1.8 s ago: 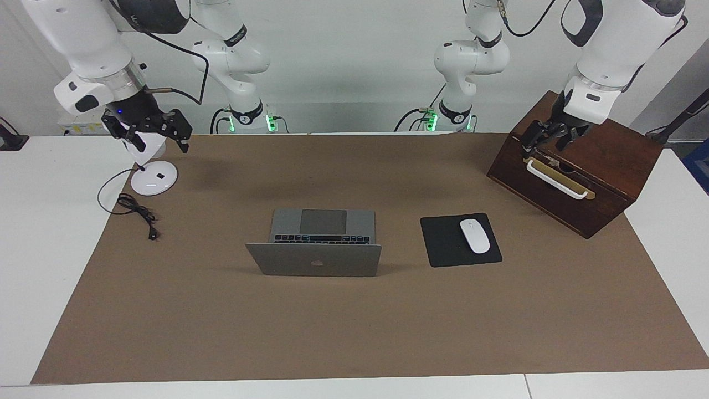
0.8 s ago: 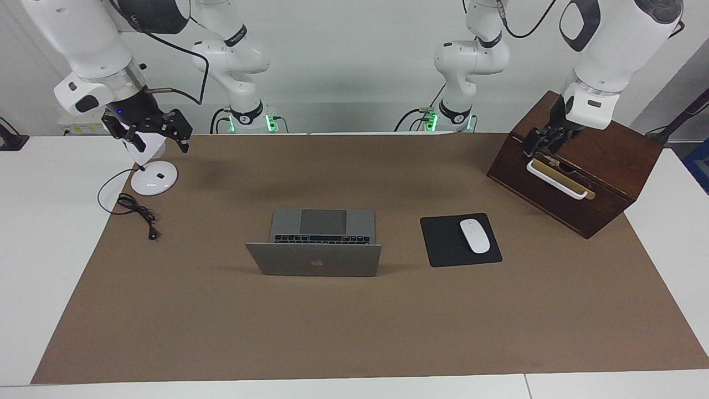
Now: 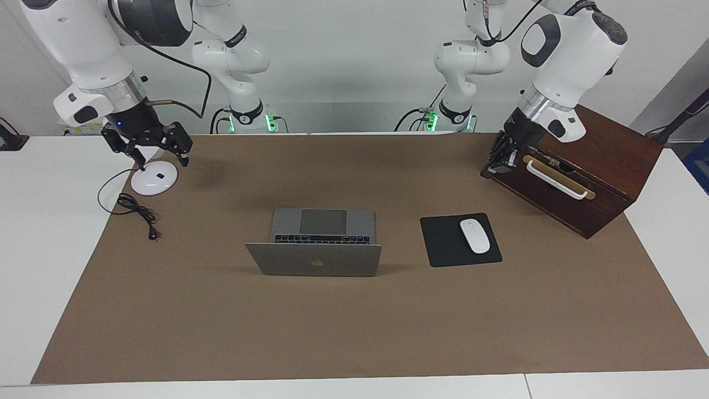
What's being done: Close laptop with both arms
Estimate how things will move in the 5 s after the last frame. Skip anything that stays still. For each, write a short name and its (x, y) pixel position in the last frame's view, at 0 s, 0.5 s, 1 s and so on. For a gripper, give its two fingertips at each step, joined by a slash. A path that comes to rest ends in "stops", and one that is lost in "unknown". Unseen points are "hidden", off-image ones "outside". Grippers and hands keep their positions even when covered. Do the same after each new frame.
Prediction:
robot's left gripper: (486, 175)/(486, 175) (461, 189)/(461, 189) (440, 196)/(440, 196) (420, 200)/(420, 200) (399, 208)/(399, 208) (385, 209)/(384, 209) (372, 210)/(372, 210) (369, 215)/(368, 215) stops
robot's right gripper: (144, 164)/(184, 164) (150, 201)/(194, 200) (164, 247)/(200, 244) (220, 277)/(220, 277) (261, 302)/(261, 302) (308, 290)/(308, 290) (311, 280)/(311, 280) (313, 268)/(314, 268) (316, 261)/(316, 261) (316, 261)/(316, 261) (315, 252)/(315, 252)

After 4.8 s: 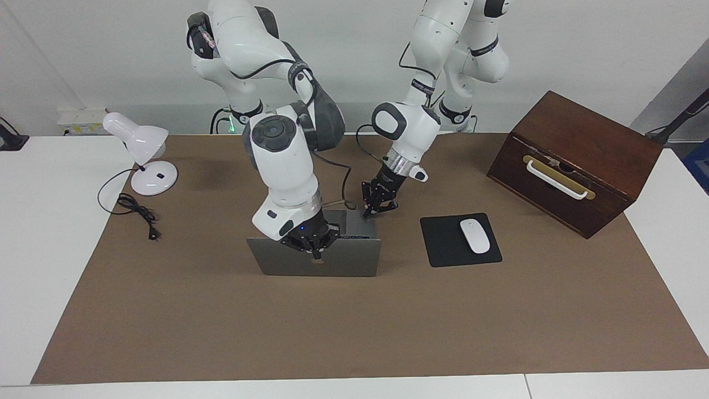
robot's right gripper: (317, 257)/(317, 257) (309, 244)/(309, 244) (308, 233)/(309, 233) (308, 226)/(308, 226) (309, 223)/(309, 223) (313, 228)/(314, 228) (320, 227)/(321, 227) stops

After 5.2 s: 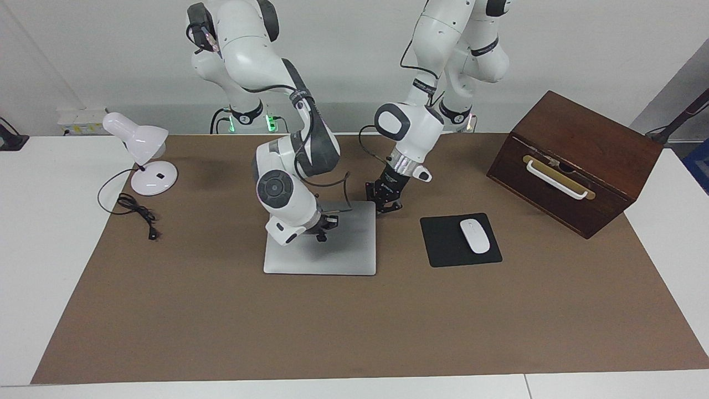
robot's left gripper: (370, 219)/(370, 219) (370, 219)/(370, 219) (370, 219)/(370, 219) (370, 219)/(370, 219) (374, 221)/(374, 221) (383, 225)/(382, 225) (398, 231)/(397, 231) (405, 235)/(405, 235) (433, 249)/(433, 249) (469, 245)/(469, 245) (489, 216)/(489, 216)
robot's right gripper: (322, 230)/(322, 230) (324, 229)/(324, 229) (324, 229)/(324, 229) (324, 229)/(324, 229) (324, 229)/(324, 229) (325, 228)/(326, 228) (326, 227)/(326, 227) (326, 225)/(326, 225) (320, 221)/(320, 221) (293, 220)/(293, 220) (248, 215)/(248, 215)

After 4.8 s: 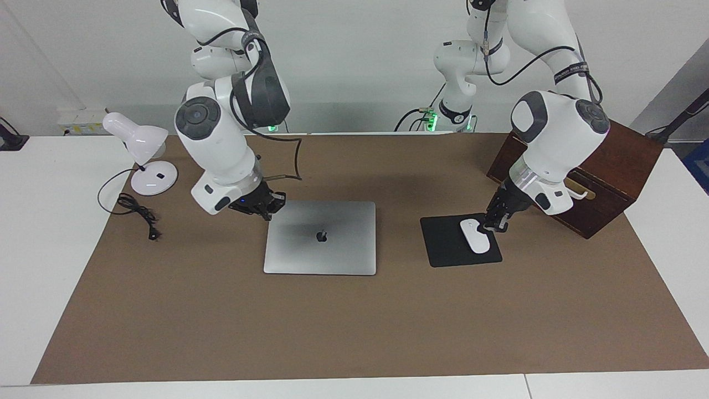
robot's left gripper: (482, 230)/(482, 229) (503, 181)/(503, 181) (517, 148)/(530, 138) (520, 132)/(550, 123) (521, 143)/(550, 135) (521, 164)/(551, 155) (519, 155)/(552, 149) (523, 151)/(557, 145) (523, 156)/(557, 151) (522, 159)/(555, 154) unknown
robot's right gripper: (265, 218)/(265, 218) (217, 206)/(228, 206) (169, 189)/(212, 189) (138, 174)/(181, 176) (123, 162)/(166, 165) (131, 161)/(172, 164) (131, 159)/(172, 162) (132, 157)/(173, 160) (139, 153)/(180, 156) (140, 152)/(181, 154) unknown

